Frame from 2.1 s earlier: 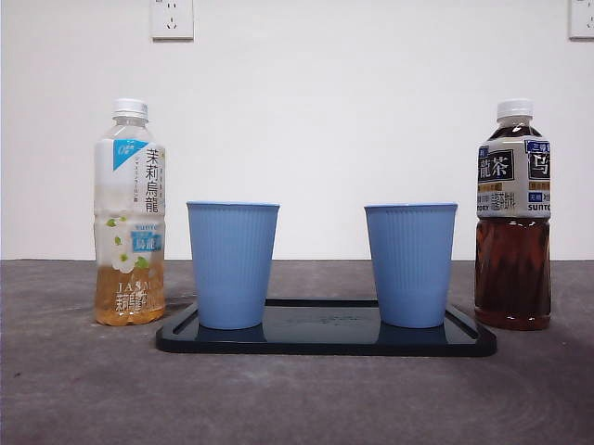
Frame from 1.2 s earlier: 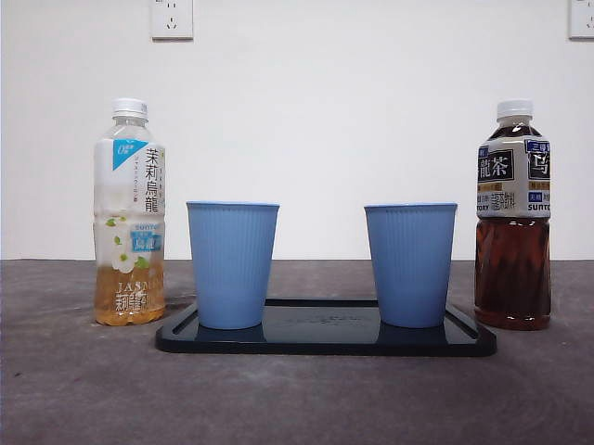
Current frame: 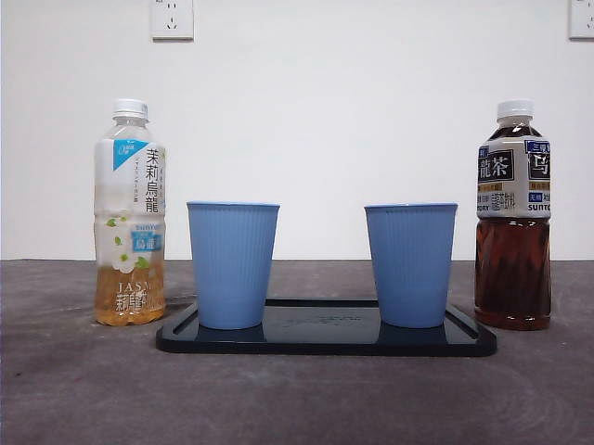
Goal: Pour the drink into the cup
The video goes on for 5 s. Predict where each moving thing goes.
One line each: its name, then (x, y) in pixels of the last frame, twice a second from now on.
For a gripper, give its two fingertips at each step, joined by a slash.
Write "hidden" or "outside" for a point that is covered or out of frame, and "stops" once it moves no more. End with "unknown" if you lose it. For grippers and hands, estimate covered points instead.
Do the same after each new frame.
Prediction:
dark oolong tea bottle: (513, 219) (513, 219) (513, 219) (513, 219) (514, 219) (523, 212) (557, 167) (574, 108) (553, 137) (543, 153) (535, 135)
right gripper: outside (585, 91)/(592, 121) (519, 176)/(590, 199) (485, 216)/(555, 231) (475, 224)/(535, 235) (491, 217)/(528, 225) (530, 178)/(562, 183) (572, 137)/(592, 132) (567, 171)/(583, 157) (560, 184)/(575, 169) (535, 159)/(558, 151)

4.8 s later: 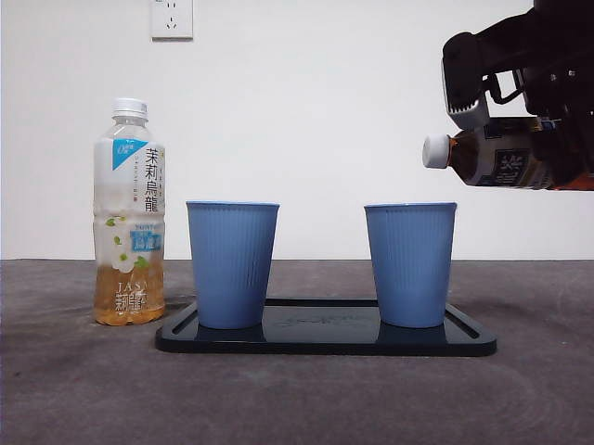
dark oolong tea bottle: (543, 154) (525, 113) (520, 146) (512, 198) (506, 219) (511, 219) stops
left gripper: outside outside outside outside outside outside outside (66, 87)/(23, 122) (151, 197)/(79, 222) (174, 216)/(107, 234) (160, 220)/(121, 229)
right gripper: (560, 184)/(575, 170) (505, 129)/(536, 130) (484, 156)/(519, 163) (481, 206)/(517, 212) (473, 224)/(510, 230) (481, 228)/(540, 232) (501, 188)/(572, 200) (545, 90)/(592, 119) (572, 46)/(592, 79) stops

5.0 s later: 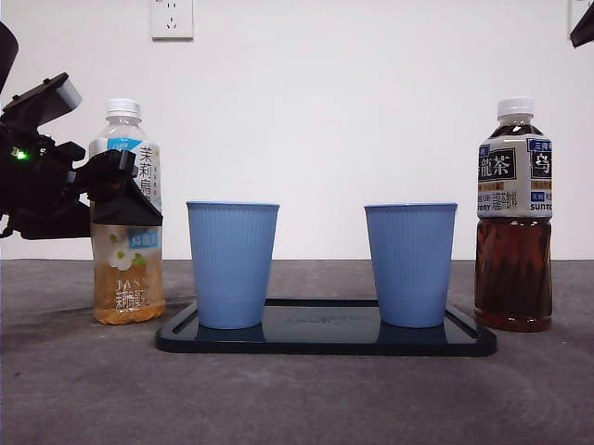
white-labelled jasmine tea bottle: (126, 216) (94, 146) (65, 94) (74, 121) (85, 141) (92, 141) (103, 101) (108, 117) (125, 176) (133, 213) (131, 217)
left gripper: (162, 222)/(122, 232) (127, 164)/(90, 171) (69, 124)/(42, 122) (67, 153)/(45, 142) (72, 173)/(53, 157) (85, 172)/(65, 157) (129, 119)/(95, 121) (143, 128)/(105, 139) (158, 186)/(120, 195) (169, 224)/(121, 232) (157, 235)/(89, 244)
right gripper: (573, 44)/(592, 77) (573, 45)/(592, 78) (574, 50)/(592, 82) (575, 54)/(592, 86) (575, 56)/(592, 88) (575, 57)/(592, 89) (577, 61)/(592, 93) stops

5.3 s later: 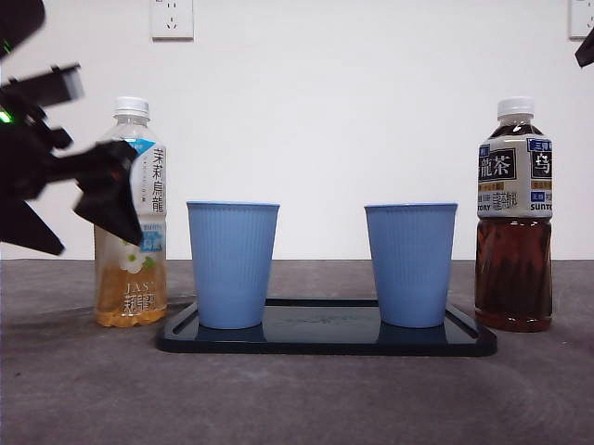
left gripper: (140, 243)/(62, 251) (53, 138)/(0, 167) outside outside outside outside outside outside outside outside outside

